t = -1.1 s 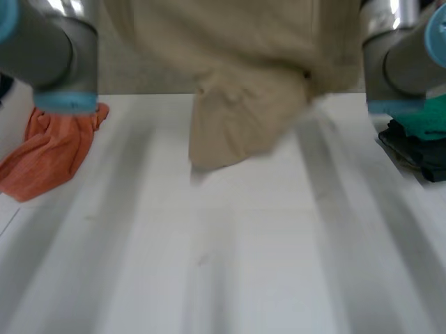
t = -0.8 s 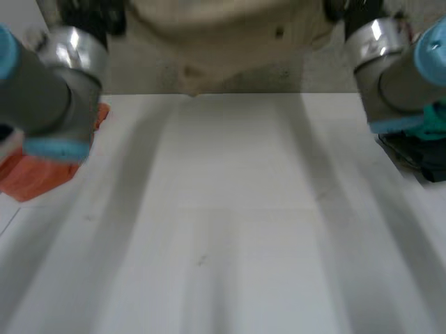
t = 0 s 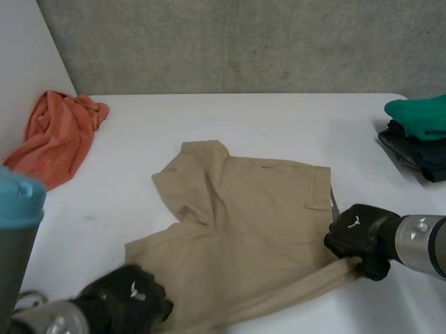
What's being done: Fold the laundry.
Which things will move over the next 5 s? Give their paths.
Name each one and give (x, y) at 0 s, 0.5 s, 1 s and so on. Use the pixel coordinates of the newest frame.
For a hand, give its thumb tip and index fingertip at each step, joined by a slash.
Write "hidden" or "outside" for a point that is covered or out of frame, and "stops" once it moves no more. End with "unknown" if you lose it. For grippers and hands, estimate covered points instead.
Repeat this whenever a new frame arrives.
khaki shorts: (236, 240) (238, 209) (247, 10) (237, 162) (230, 235) (224, 237) (223, 237) (223, 235) (219, 229) (214, 221) (213, 217)
left black-gloved robot hand: (157, 327)/(169, 308) (164, 186)/(178, 170) outside (168, 197)/(179, 173) (153, 290)/(169, 268) (154, 187)/(172, 164) (155, 184)/(174, 161) (157, 177)/(173, 157) (150, 172)/(160, 156) (138, 217)/(153, 187) (146, 314)/(175, 254)
right black-gloved robot hand: (358, 267)/(339, 254) (331, 193)/(321, 179) outside (325, 168)/(314, 151) (353, 246)/(336, 234) (336, 239)/(322, 224) (334, 240)/(320, 226) (334, 240)/(320, 227) (332, 240)/(319, 228) (326, 230)/(315, 217) (319, 201)/(312, 189)

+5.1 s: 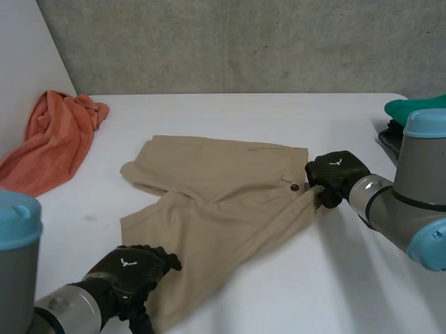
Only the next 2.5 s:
khaki shorts: (213, 216) (212, 219) (211, 221) (211, 220) (214, 223) (227, 237)
left black-gloved robot hand: (147, 333)/(179, 268) (161, 325)/(185, 278) (173, 318)/(191, 288) (178, 316)/(194, 291) (174, 320)/(190, 295) (164, 327)/(181, 304)
right black-gloved robot hand: (318, 196)/(311, 183) (320, 194)/(313, 182) (323, 193)/(316, 181) (327, 190)/(320, 178) (332, 198)/(324, 187) (354, 259)/(339, 249)

